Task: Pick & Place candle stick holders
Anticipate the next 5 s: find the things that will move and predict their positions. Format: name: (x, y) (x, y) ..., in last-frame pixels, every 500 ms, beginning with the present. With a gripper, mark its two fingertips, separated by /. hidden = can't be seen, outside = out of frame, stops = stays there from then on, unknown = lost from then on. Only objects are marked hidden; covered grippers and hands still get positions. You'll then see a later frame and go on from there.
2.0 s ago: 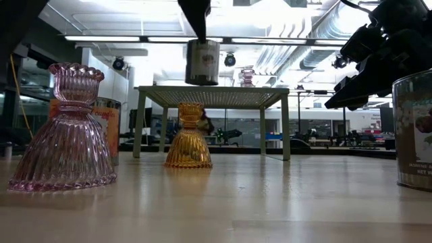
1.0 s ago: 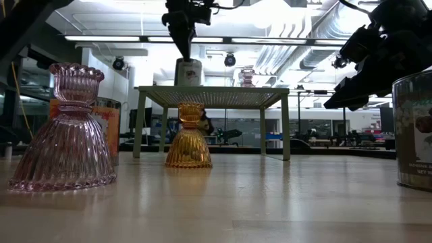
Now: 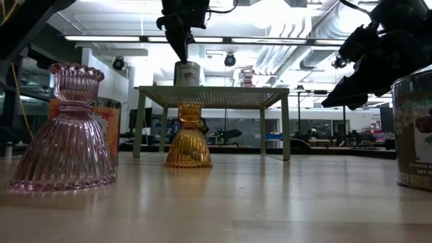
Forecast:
robot's left gripper: (185, 63)/(185, 63) (183, 70)/(183, 70) (182, 70)/(182, 70) (185, 63)/(184, 62) (188, 48)/(187, 48) (198, 35)/(197, 32) (195, 33)/(192, 27) (194, 70)/(187, 66) (191, 103)/(183, 103) (189, 113)/(181, 113) (187, 113)/(184, 113)

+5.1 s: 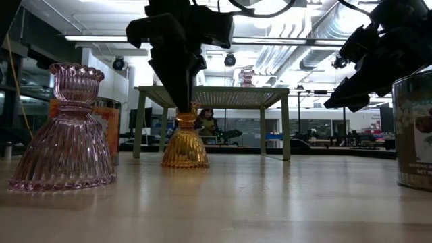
amber glass candlestick holder: (185, 136) (197, 122) (207, 105) (230, 63) (247, 32) (244, 40) (236, 59) (225, 72) (225, 74) (225, 76) (225, 78)
robot's left gripper: (186, 113)/(185, 113) (190, 104)/(189, 104) (203, 78)/(203, 78) (225, 34)/(225, 33) outside (233, 20)/(234, 20) (228, 46)/(229, 46) (220, 55)/(221, 55) (219, 57)/(219, 58) (220, 66)/(220, 66) (221, 66)/(222, 66)

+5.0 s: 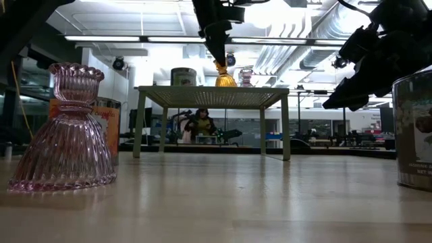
robot's left gripper: (221, 66)/(222, 66) (224, 65)/(225, 66) (224, 49)/(226, 51) (223, 32)/(226, 33) (220, 12)/(224, 11) (216, 5)/(220, 6) (207, 22)/(211, 24) (186, 32)/(191, 29) (186, 48)/(190, 45) stops
robot's right gripper: (329, 99)/(322, 106) (329, 100)/(323, 107) (330, 100)/(323, 107) (314, 64)/(308, 72) (283, 57)/(282, 60) (250, 58)/(257, 62) (227, 67)/(238, 71) (222, 67)/(233, 72) (214, 71)/(226, 74) (215, 71)/(226, 75) (215, 68)/(224, 72)

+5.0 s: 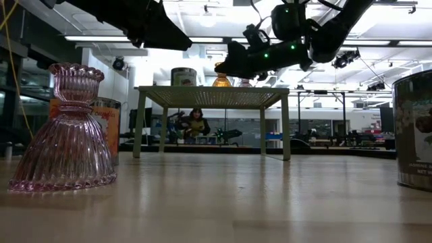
amber glass candlestick holder: (221, 78) (221, 78) (227, 78) (233, 77) (240, 76) (250, 77) (257, 78) stops
robot's right gripper: (215, 68)/(224, 72) (217, 69)/(222, 71) (217, 71)/(222, 74) (224, 66)/(229, 69) (235, 72)/(241, 74) (242, 74)/(248, 76) (252, 71)/(258, 73) (253, 74)/(258, 76) (253, 75)/(260, 77) (275, 60)/(281, 67) (312, 46)/(311, 58)

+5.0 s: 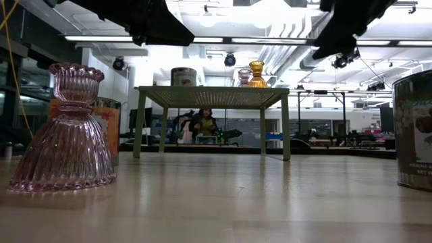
brown-label candle jar: (425, 130) (425, 130) (425, 130) (425, 130) (425, 130) (426, 130) (425, 129) (431, 128) (351, 111) (271, 95) (240, 91)
robot's left gripper: (189, 41)/(193, 37) (191, 39)/(194, 34) (191, 43)/(192, 37) (190, 44)/(193, 37) (190, 44)/(193, 37) (190, 43)/(193, 37) (190, 43)/(193, 37) (191, 43)/(193, 36) (194, 35)/(195, 27) (205, 38)/(200, 34) (202, 46)/(193, 52)
robot's right gripper: (312, 46)/(311, 58) (358, 27)/(342, 48) (419, 65)/(384, 85) (425, 75)/(402, 97) outside/(415, 105) outside/(428, 116) outside (419, 106)/(419, 106) (340, 66)/(340, 66) (263, 76)/(263, 76) (232, 73)/(232, 73)

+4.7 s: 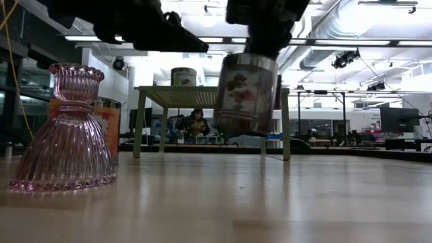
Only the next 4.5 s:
brown-label candle jar: (246, 95) (236, 88) (228, 82) (226, 82) (234, 94) (237, 107) (231, 113) (216, 77) (208, 58) (205, 59)
robot's left gripper: (206, 47)/(200, 46) (203, 47)/(193, 56) (207, 40)/(194, 49) (218, 49)/(203, 59) (210, 67)/(209, 68) (210, 86)/(210, 86) (207, 89)/(207, 89) (204, 55)/(204, 55) (196, 11)/(196, 11) (199, 36)/(199, 36)
robot's right gripper: (243, 76)/(243, 76) (228, 70)/(228, 70) (225, 68)/(225, 68) (223, 66)/(223, 66) (220, 63)/(220, 63) (222, 63)/(222, 63) (253, 34)/(253, 34) (298, 54)/(297, 56) (335, 75)/(334, 77) (344, 72)/(342, 73)

